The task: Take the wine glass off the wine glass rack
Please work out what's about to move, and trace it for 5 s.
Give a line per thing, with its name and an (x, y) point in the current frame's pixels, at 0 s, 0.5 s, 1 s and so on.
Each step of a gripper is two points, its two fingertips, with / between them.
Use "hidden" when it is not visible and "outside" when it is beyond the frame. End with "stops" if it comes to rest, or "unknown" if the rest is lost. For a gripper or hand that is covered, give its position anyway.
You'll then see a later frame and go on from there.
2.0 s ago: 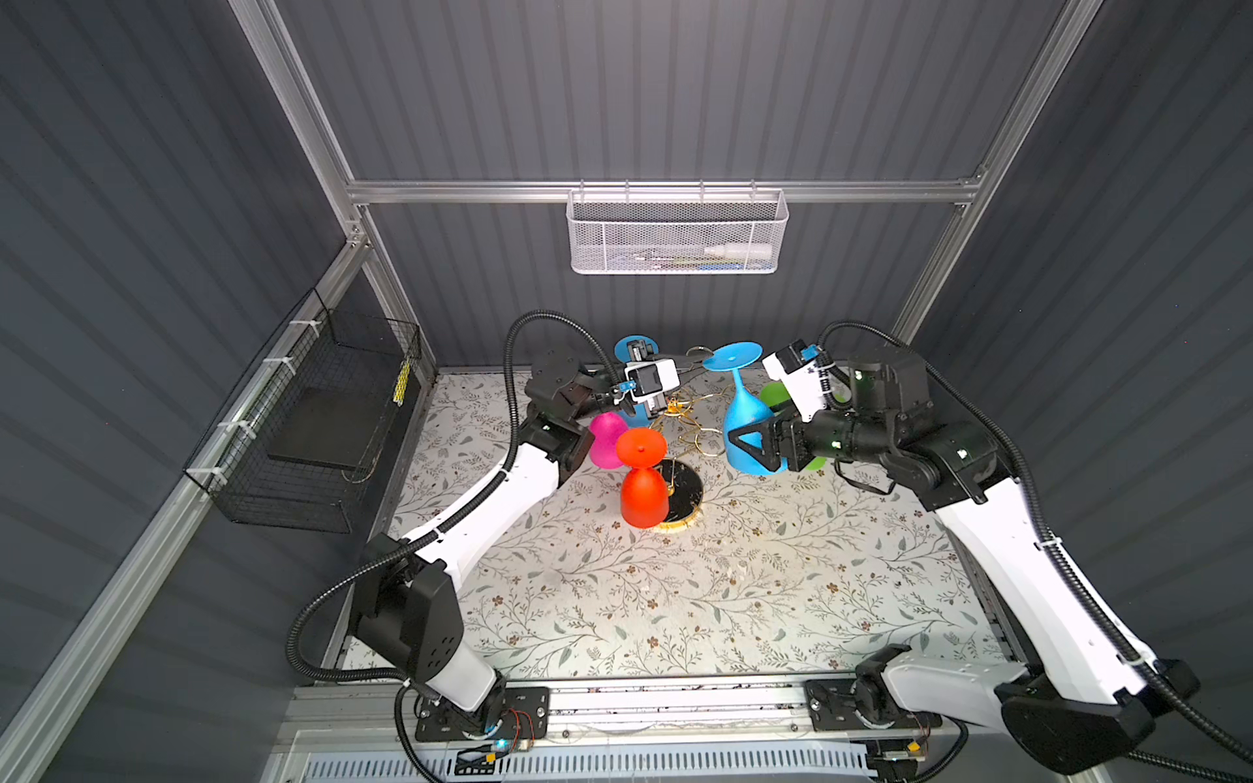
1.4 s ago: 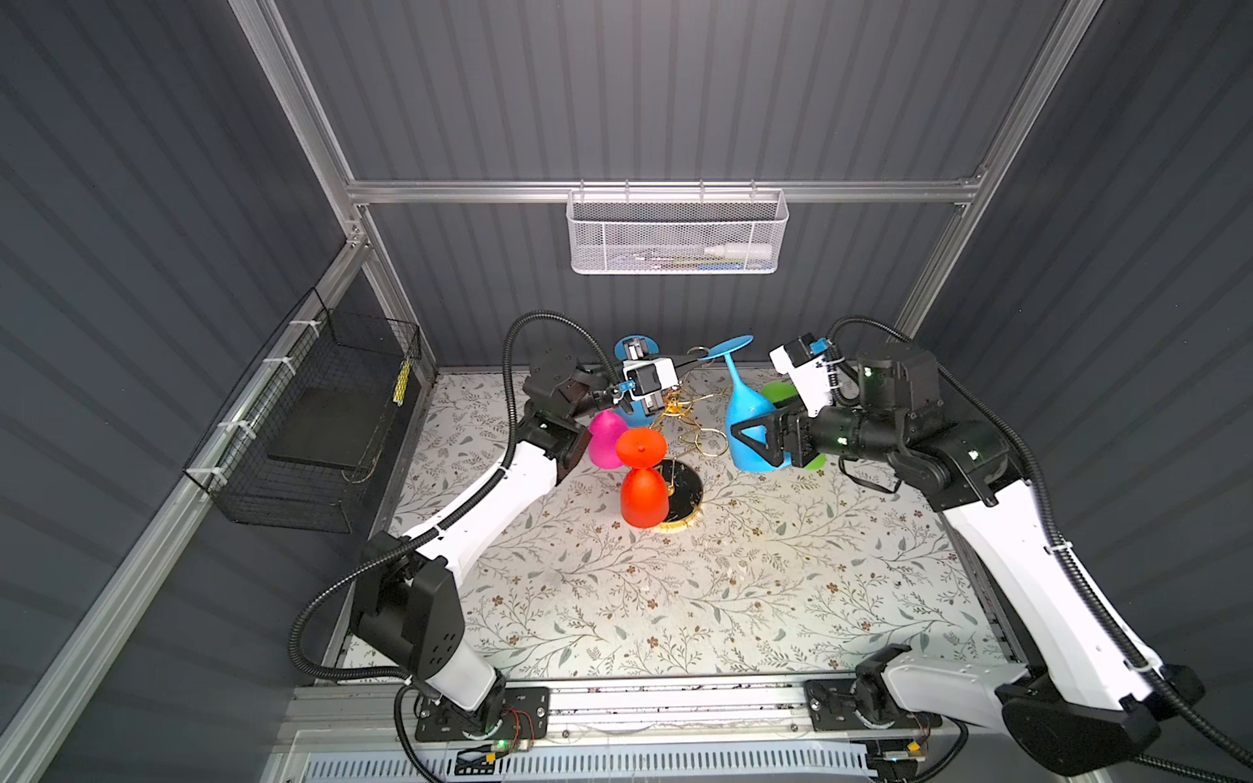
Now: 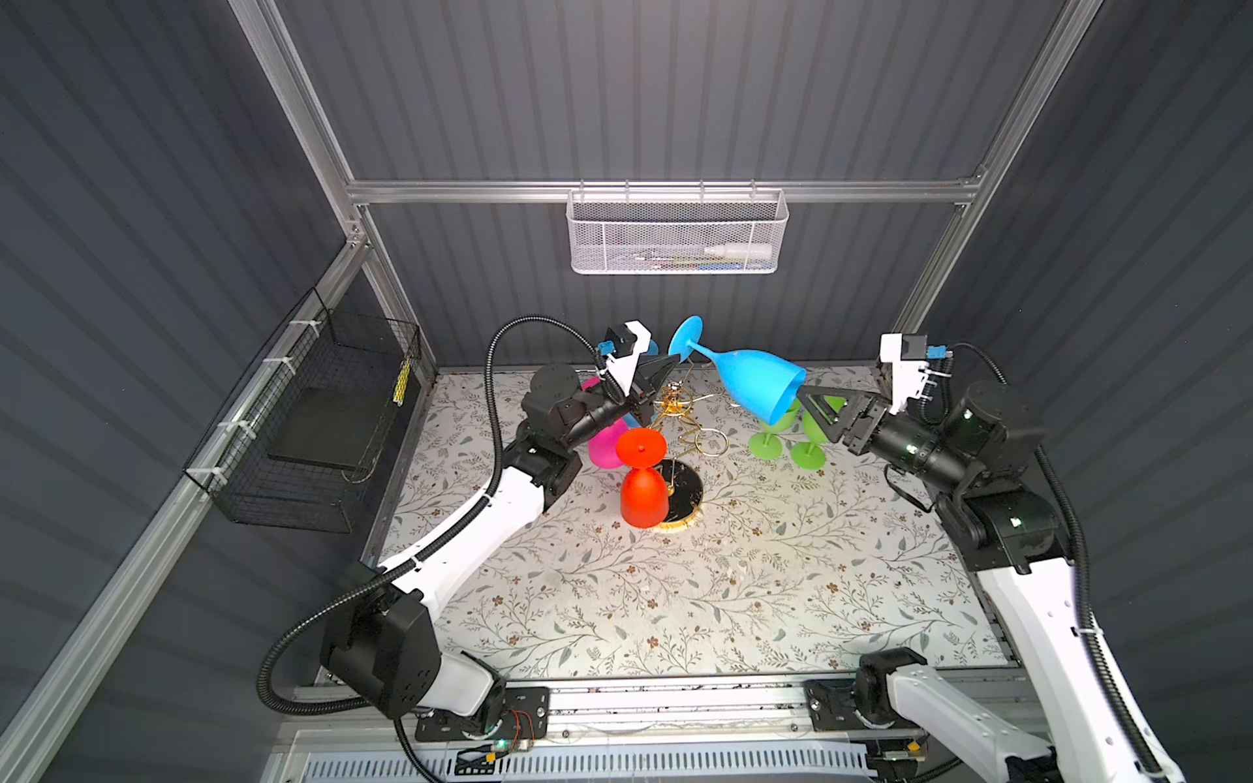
blue wine glass: (748, 376) (748, 372) (744, 370) (745, 371) (766, 361) (808, 358) (840, 387) (872, 415) (885, 437) (875, 443) (873, 449)
robot's left gripper: (679, 357)/(680, 358) (678, 356)/(679, 357) (675, 356)/(676, 357) (676, 359)/(677, 360) (671, 355)/(677, 360) (604, 334)/(652, 356) (507, 353)/(569, 362) (494, 368)/(556, 374) (493, 370)/(555, 379) stops
robot's right gripper: (798, 393)/(812, 391) (774, 389)/(778, 389) (794, 396)/(805, 396) (781, 388)/(789, 389) (780, 377)/(780, 377) (873, 364)/(874, 364) (952, 401)/(952, 402) (937, 421)/(938, 421) (916, 436)/(917, 436) (905, 439)/(907, 439) (894, 434)/(912, 438)

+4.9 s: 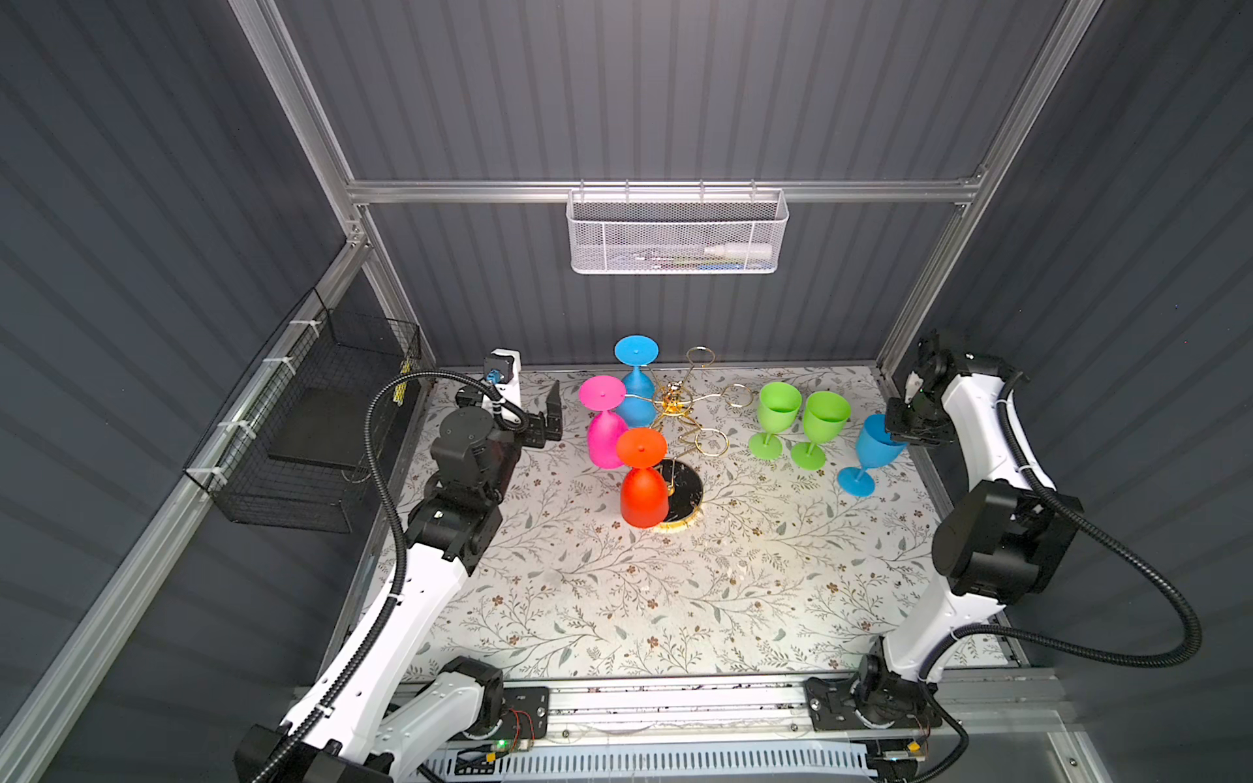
red-orange wine glass: (644, 480) (644, 480) (644, 480) (644, 480) (644, 480) (644, 480) (644, 480) (643, 477) (637, 470) (632, 463) (629, 459)
robot's left gripper: (495, 376)/(557, 384) (497, 379)/(556, 385) (530, 391)/(574, 391) (591, 451)/(610, 441) (613, 454)/(625, 443) (636, 462)/(647, 452) (636, 462)/(643, 456) (635, 461)/(641, 457) stops
robot's right gripper: (895, 436)/(911, 440) (897, 388)/(929, 402) (844, 419)/(870, 433) (822, 412)/(849, 423) stops

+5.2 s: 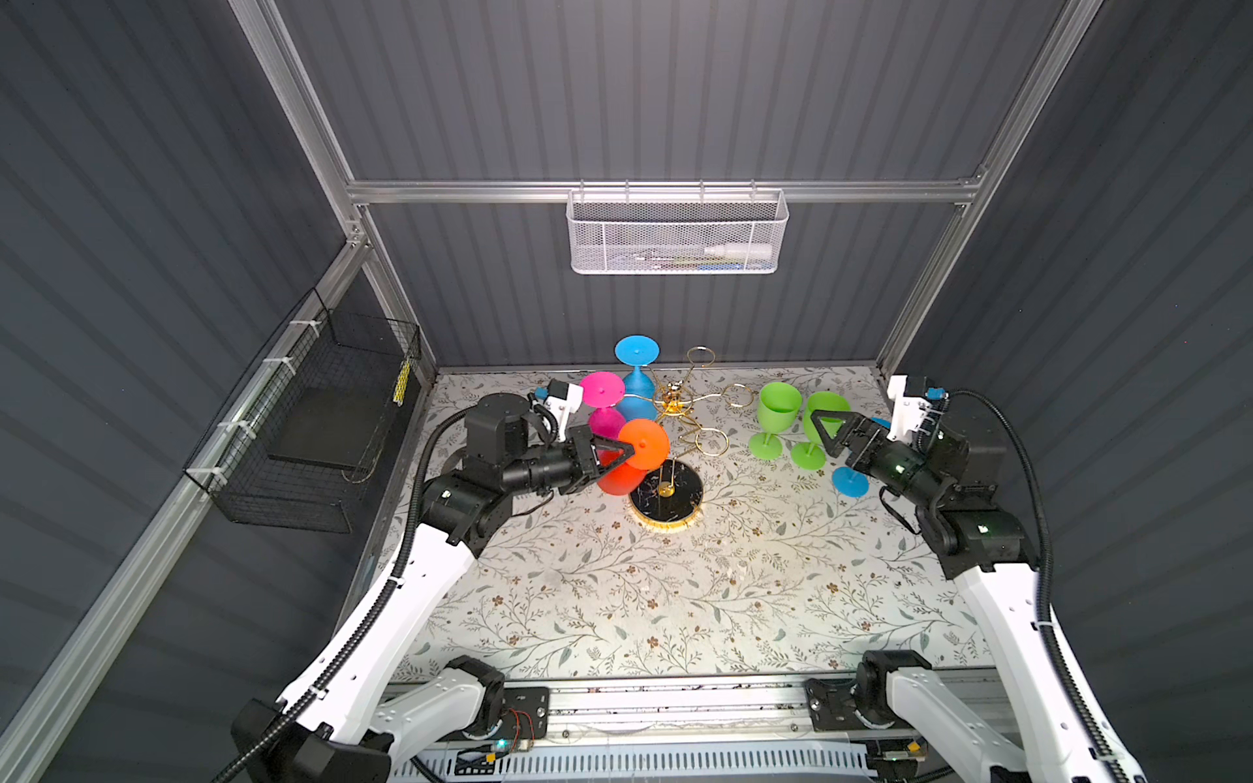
red-orange wine glass: (629, 458) (630, 446) (636, 438) (638, 433) (633, 433) (628, 433) (623, 433) (627, 433) (630, 428) stops
robot's left gripper: (632, 452)/(633, 451) (630, 440)/(631, 439) (635, 432)/(636, 431) (638, 428)/(639, 427) (637, 429)/(638, 428) (631, 427)/(632, 427) (630, 420)/(632, 419) (638, 422)/(639, 421) (641, 416)/(642, 415) stops

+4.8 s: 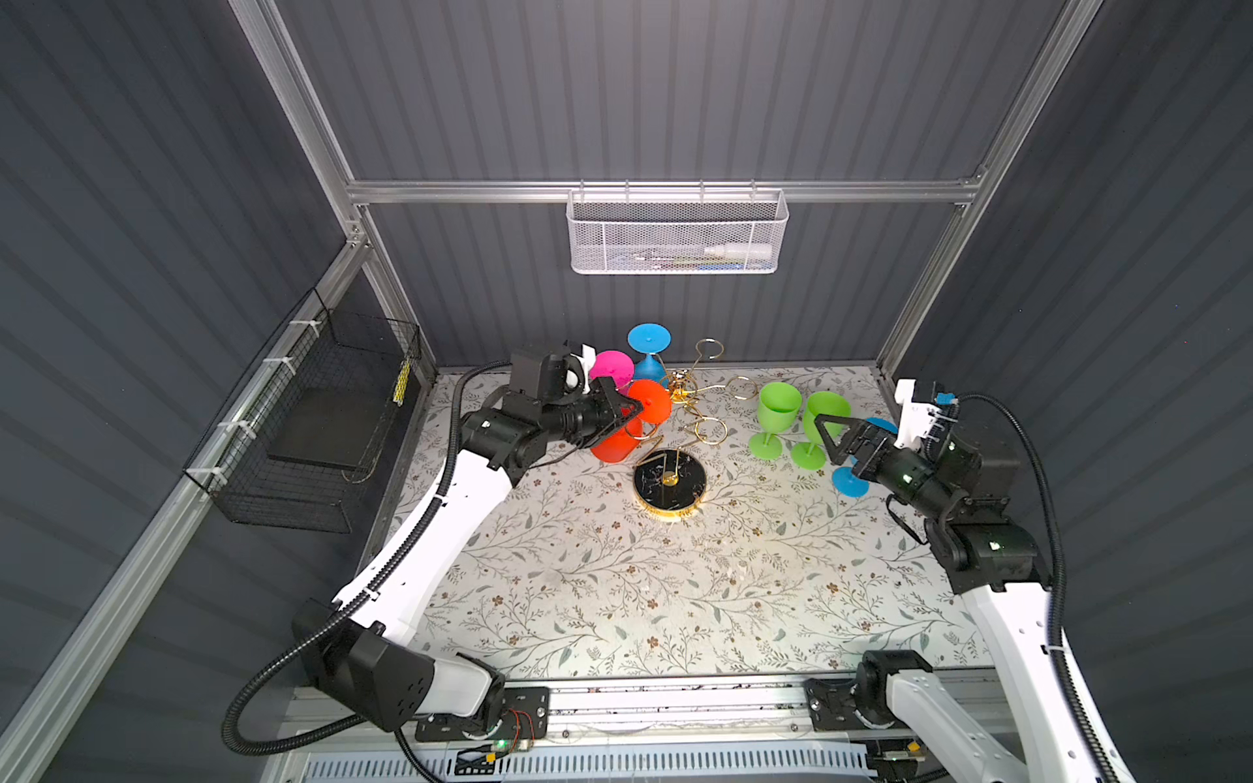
red-orange wine glass: (629, 421) (610, 429) (580, 428) (558, 403) (577, 370) (604, 355) (630, 347) (652, 351) stops
robot's left gripper: (639, 407)/(640, 406) (625, 408)/(626, 407) (583, 429)/(584, 428) (551, 382)/(552, 381) (576, 366)/(577, 366) (587, 352)/(588, 351) (616, 344)/(616, 343) (637, 346)/(637, 345) stops
robot's right gripper: (818, 419)/(848, 427) (819, 419)/(849, 427) (818, 419)/(849, 428) (816, 417)/(848, 424) (807, 412)/(836, 411) (748, 432)/(772, 394) (700, 425)/(721, 373) (669, 403)/(690, 352) (643, 386)/(669, 339) (637, 377)/(666, 334) (635, 375)/(663, 335)

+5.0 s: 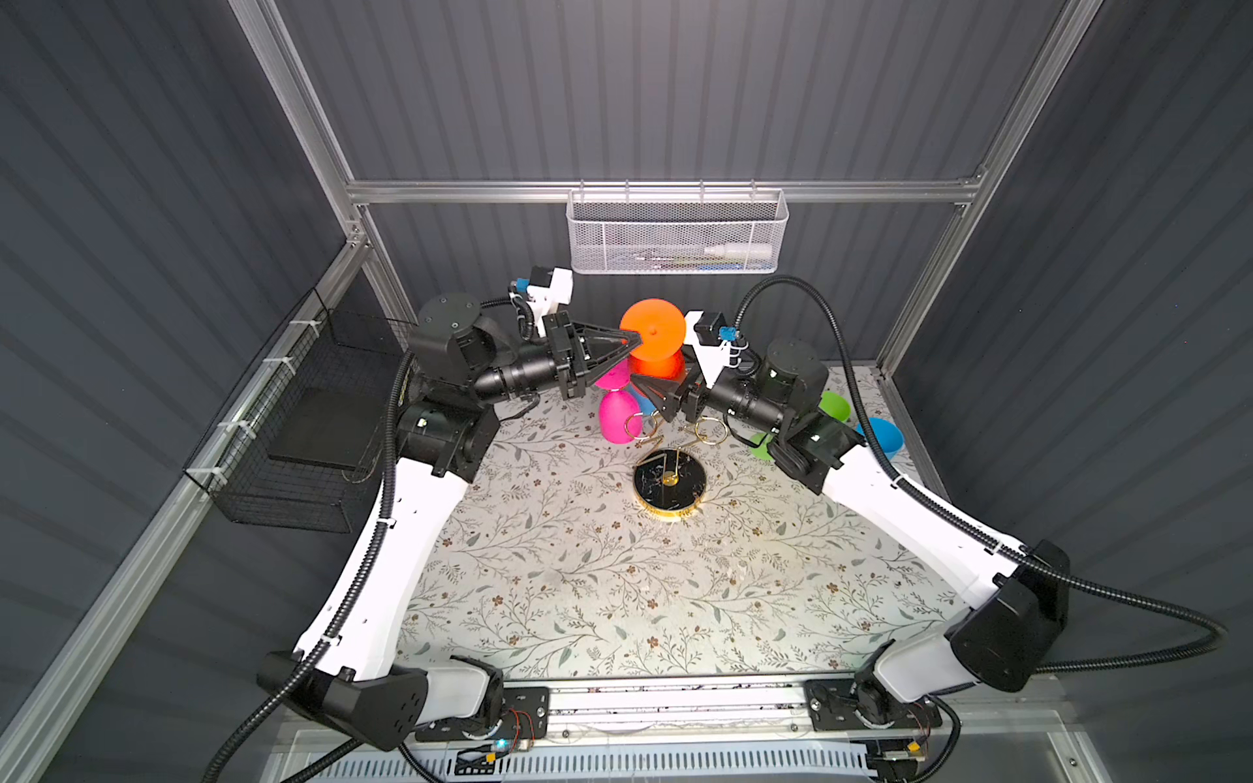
red-orange wine glass: (656, 346) (656, 346) (670, 348) (718, 383) (747, 408) (749, 420) (740, 426) (738, 428) (735, 437) (742, 432) (742, 408)
robot's left gripper: (640, 341)/(640, 340) (640, 340)/(640, 339) (640, 342)/(642, 330) (621, 334)/(637, 330) (635, 339)/(653, 365) (665, 339)/(677, 374) (686, 334)/(695, 366) (706, 343)/(711, 375) (725, 358)/(726, 373) (723, 366)/(723, 368) (712, 356)/(712, 358)
robot's right gripper: (635, 375)/(663, 335) (636, 375)/(661, 339) (648, 381)/(673, 345) (689, 407)/(714, 375) (726, 440)/(750, 419) (722, 427)/(743, 416) (715, 434)/(734, 426) (713, 437)/(731, 429) (710, 443)/(728, 437) (715, 445)/(733, 439) (767, 407)/(781, 397)

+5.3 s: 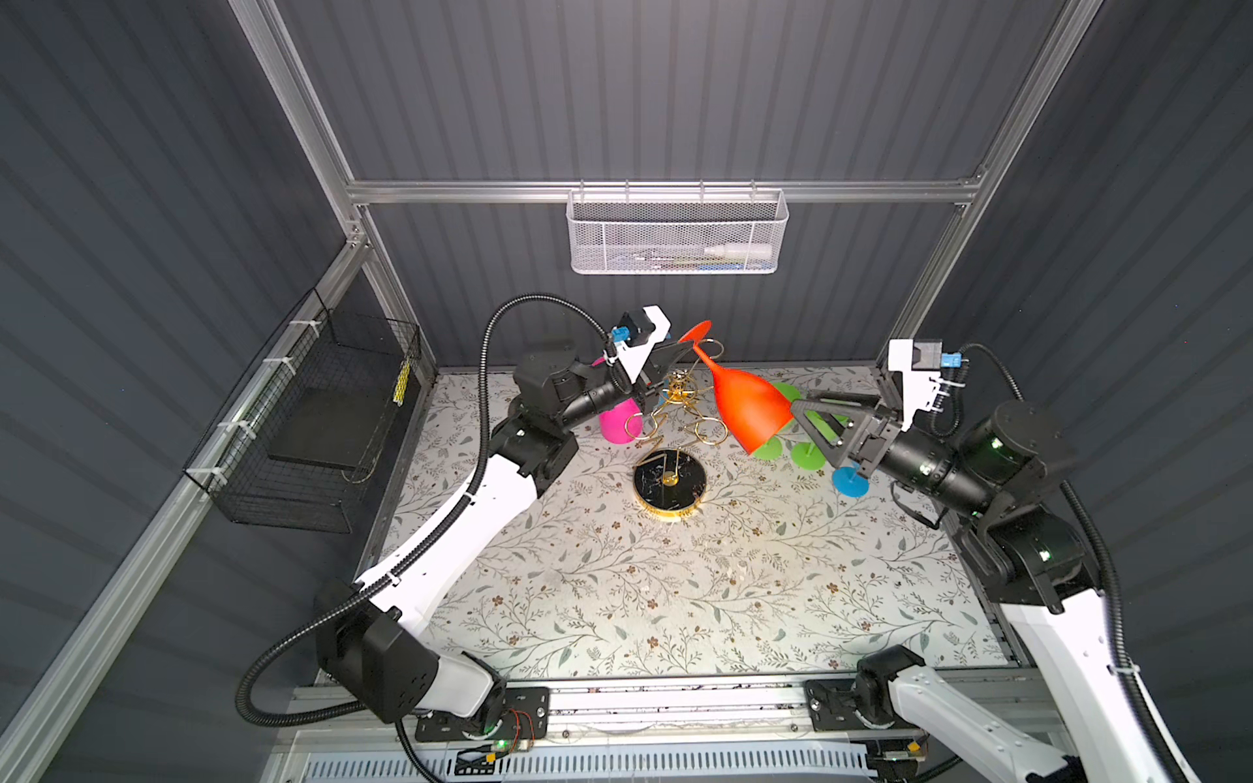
red-orange wine glass: (742, 393) (729, 379) (730, 386) (737, 387) (789, 396) (855, 438) (828, 480) (787, 480) (775, 480) stops
robot's left gripper: (690, 341)/(691, 343) (665, 345)/(667, 345) (669, 354)/(670, 354) (668, 356)/(669, 357) (601, 345)/(643, 355) (510, 376)/(566, 372) (491, 397)/(542, 384) (498, 403)/(548, 394) (496, 402)/(547, 394) (494, 406)/(543, 396) (514, 401)/(544, 383)
robot's right gripper: (793, 409)/(808, 395) (797, 413)/(813, 409) (761, 398)/(773, 398) (761, 391)/(761, 390) (811, 393)/(811, 393) (901, 454)/(902, 454) (851, 480)/(852, 480) (805, 472)/(806, 472) (794, 473)/(795, 473) (782, 469)/(799, 468) (802, 429)/(841, 435)

